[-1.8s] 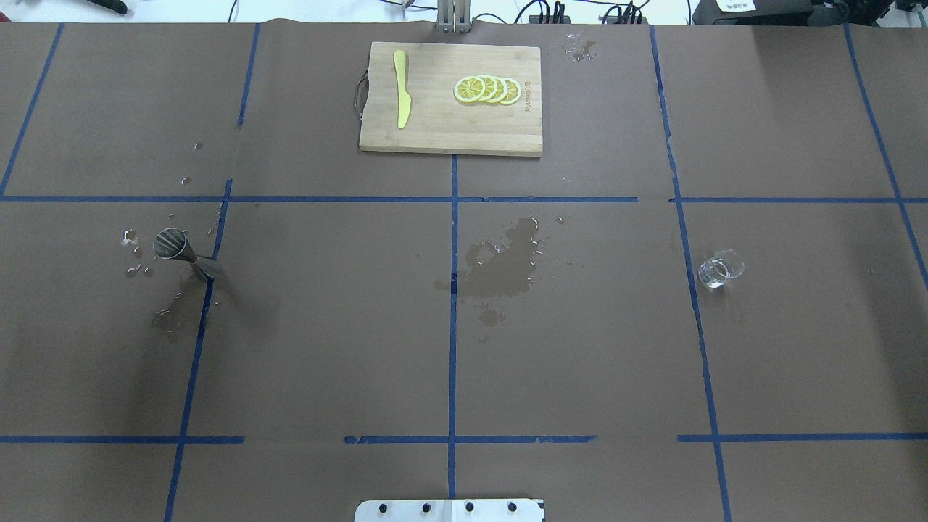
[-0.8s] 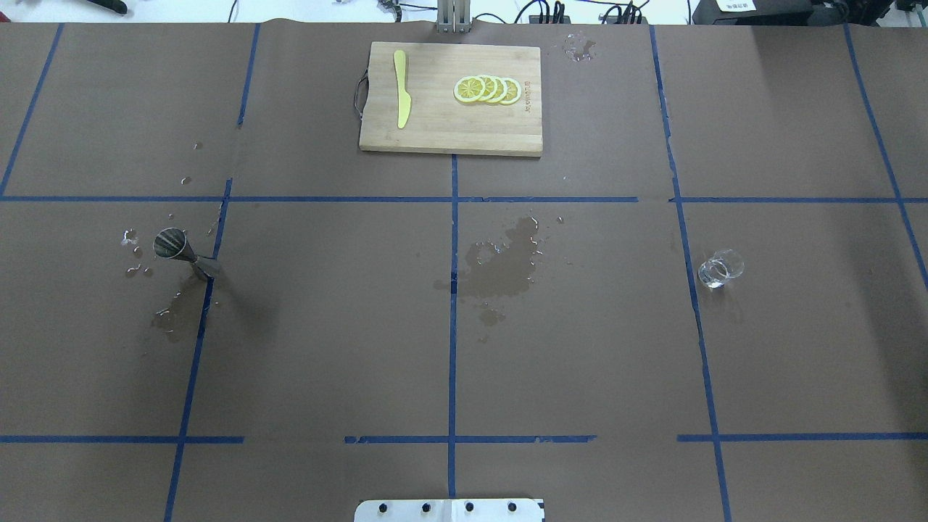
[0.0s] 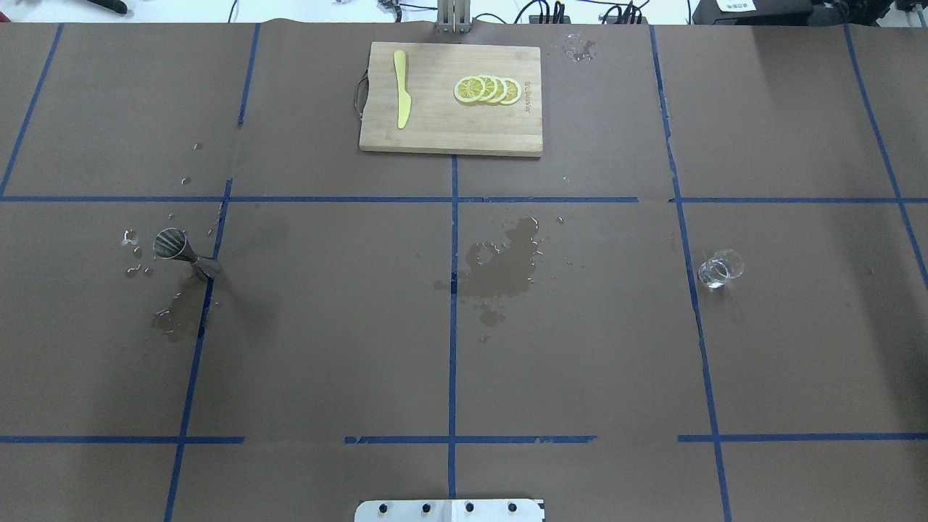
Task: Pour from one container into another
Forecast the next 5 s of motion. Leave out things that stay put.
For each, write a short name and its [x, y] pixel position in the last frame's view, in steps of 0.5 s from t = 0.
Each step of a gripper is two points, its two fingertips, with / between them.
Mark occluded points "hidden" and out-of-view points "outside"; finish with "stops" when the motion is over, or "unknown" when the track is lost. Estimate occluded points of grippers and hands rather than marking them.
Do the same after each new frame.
robot's left gripper: outside [74, 279]/[148, 266] [134, 351]/[201, 331] [139, 324]/[198, 306] [138, 304]/[184, 291] [134, 296]/[185, 290] [140, 292]/[193, 290] [148, 292]/[202, 291] [160, 285]/[213, 284] [154, 275]/[208, 275] [149, 272]/[204, 272]
robot's right gripper: outside outside outside outside outside outside outside [918, 212]/outside [841, 240]/[905, 243] [813, 253]/[874, 257] [785, 269]/[845, 270]

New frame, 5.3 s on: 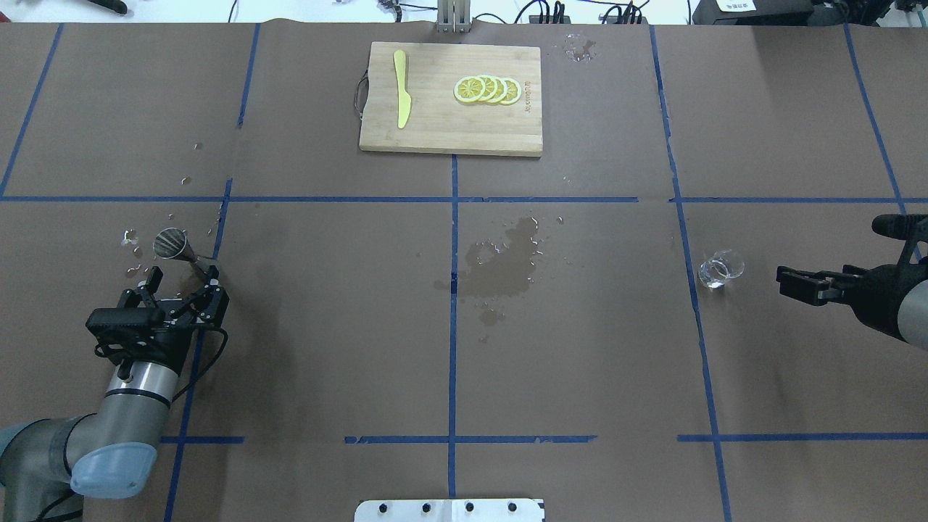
steel jigger: [187, 255] [187, 255] [187, 255] [187, 255] [187, 255] [188, 252] [185, 235] [181, 219] [182, 216] [185, 213] [208, 215]
robot's left gripper: [162, 269]/[214, 268] [173, 250]/[224, 249] [175, 243]/[220, 242] [182, 241]/[218, 240] [181, 242]/[214, 241] [188, 241]/[208, 241] [190, 223]/[204, 223] [190, 208]/[203, 209] [188, 204]/[202, 205] [192, 205]/[205, 206] [213, 208]/[226, 210]
robot's right gripper: [780, 273]/[841, 272] [779, 274]/[840, 271] [769, 280]/[830, 277] [766, 283]/[827, 279] [765, 284]/[826, 280] [763, 285]/[824, 281] [756, 291]/[817, 284] [751, 296]/[813, 289] [718, 289]/[775, 284] [699, 281]/[753, 277] [702, 278]/[756, 274]

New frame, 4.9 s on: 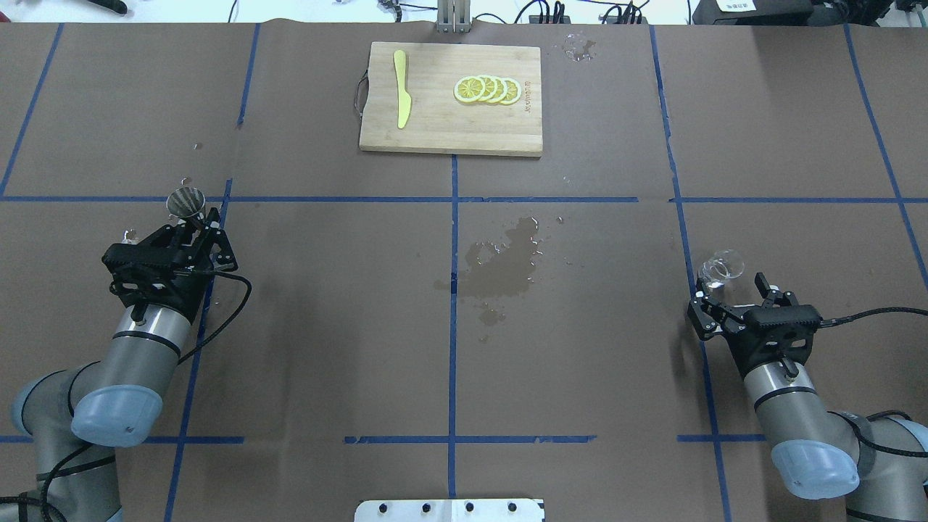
steel jigger: [197, 216] [238, 211] [271, 206] [290, 205] [303, 206] [303, 206] [306, 207] [317, 205] [363, 227] [416, 253] [438, 256]
small clear glass cup: [721, 268] [721, 268] [721, 268] [721, 268] [721, 268] [721, 268] [721, 264] [726, 244] [710, 228] [688, 216] [654, 214]
robot's left gripper: [204, 209]/[218, 210] [246, 207]/[259, 209] [282, 199]/[294, 201] [314, 202]/[326, 205] [315, 203]/[328, 206] [315, 204]/[328, 206] [316, 204]/[328, 207] [327, 201]/[340, 205] [363, 209]/[375, 214] [431, 257]/[443, 264] [467, 277]/[478, 286]
robot's right gripper: [701, 280]/[755, 275] [704, 275]/[758, 271] [705, 275]/[759, 271] [686, 268]/[738, 265] [690, 266]/[739, 264] [695, 262]/[738, 260] [702, 255]/[731, 253] [705, 235]/[734, 232] [691, 218]/[720, 210] [664, 214]/[694, 200] [616, 222]/[644, 199]

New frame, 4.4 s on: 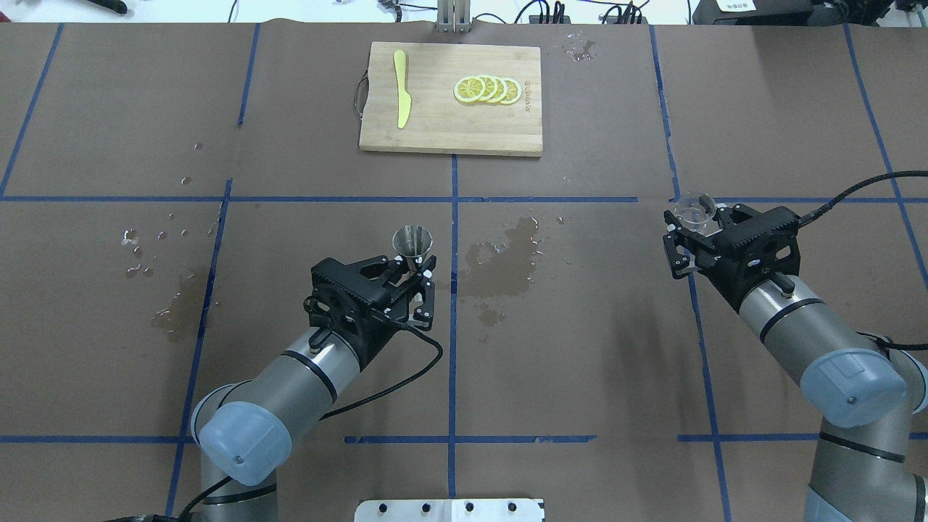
steel jigger: [413, 252] [436, 256] [458, 259] [476, 256] [485, 249] [487, 248] [486, 248] hidden hidden hidden hidden
small clear glass cup: [692, 216] [657, 214] [623, 213] [584, 205] [557, 196] hidden hidden [532, 199] [520, 199] [513, 195] [510, 187]
robot's left gripper: [423, 253]/[435, 260] [465, 276]/[476, 284] [471, 270]/[480, 280] [478, 256]/[487, 266] [485, 251]/[493, 261] stops
robot's right gripper: [667, 214]/[698, 200] [621, 221]/[649, 199] [601, 228]/[626, 202] [565, 217]/[589, 188] [544, 215]/[567, 185] [541, 218]/[562, 187] [527, 217]/[546, 186] [521, 219]/[538, 187] [520, 214]/[533, 180] [520, 208]/[529, 173] [520, 197]/[526, 161]

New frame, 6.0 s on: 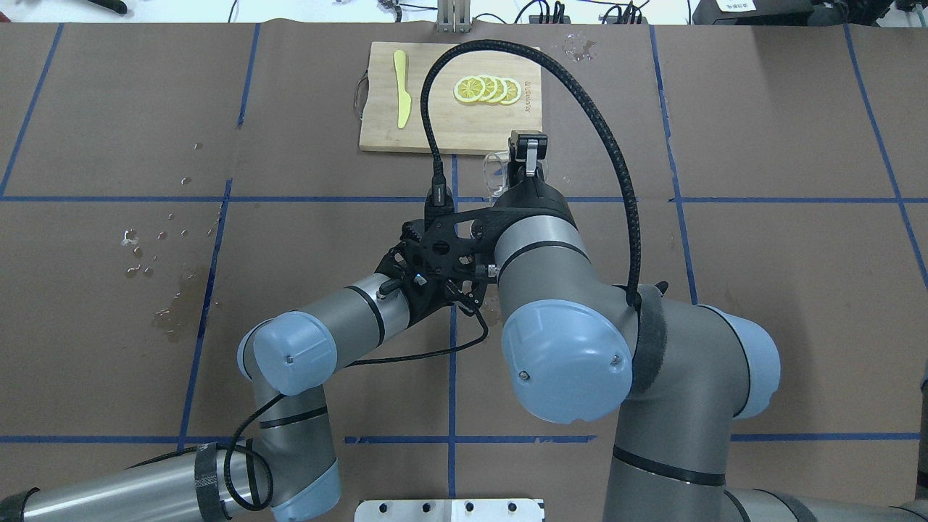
steel jigger: hidden hidden hidden [468, 212] [399, 189] [295, 154] [190, 136] [146, 166] [148, 212] [154, 243] [156, 248]
small clear glass cup: [500, 174] [495, 175] [516, 171] [538, 159] [575, 163] [622, 178] [661, 186] [689, 197] [706, 207] [711, 207] [713, 208]
robot's left gripper: [485, 244]/[493, 254] [485, 242]/[494, 252] [485, 236]/[494, 246] [480, 224]/[490, 234] [438, 181]/[448, 188] [318, 136]/[329, 141] [198, 140]/[211, 145] [154, 156]/[167, 157] [163, 209]/[175, 209] [166, 234]/[179, 235] [166, 236]/[179, 237]
robot's right gripper: [513, 181]/[516, 144] [503, 187]/[513, 151] [507, 180]/[525, 145] [532, 171]/[561, 142] [539, 175]/[576, 157] [585, 195]/[621, 185] [645, 188]/[681, 182] [665, 201]/[698, 197] [681, 207]/[713, 204] [686, 204]/[718, 203] [689, 206]/[721, 205]

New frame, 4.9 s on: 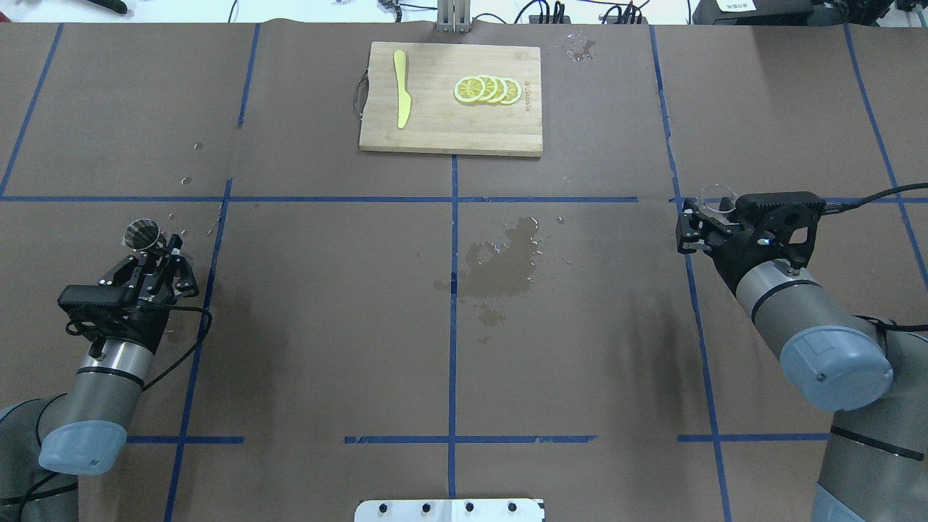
steel jigger: [155, 246] [156, 250] [166, 256] [174, 263] stops
small clear glass cup: [713, 206] [713, 212] [713, 213] [713, 214] [712, 219] [710, 226] [705, 243] [702, 259] [701, 271] [703, 274] [705, 277]
robot's left gripper: [166, 236]/[179, 237] [167, 240]/[180, 240] [176, 247]/[188, 248] [180, 252]/[197, 254] [177, 254]/[203, 256] [159, 259]/[214, 265] [144, 262]/[200, 272] [151, 269]/[205, 281] [151, 275]/[204, 289] [131, 281]/[185, 297] [130, 288]/[183, 306]
robot's right gripper: [688, 204]/[720, 203] [689, 210]/[721, 208] [689, 209]/[721, 207] [690, 209]/[723, 207] [689, 214]/[721, 212] [687, 220]/[719, 218] [683, 238]/[714, 237] [684, 249]/[715, 249] [680, 262]/[710, 262] [681, 267]/[710, 269] [684, 269]/[713, 270]

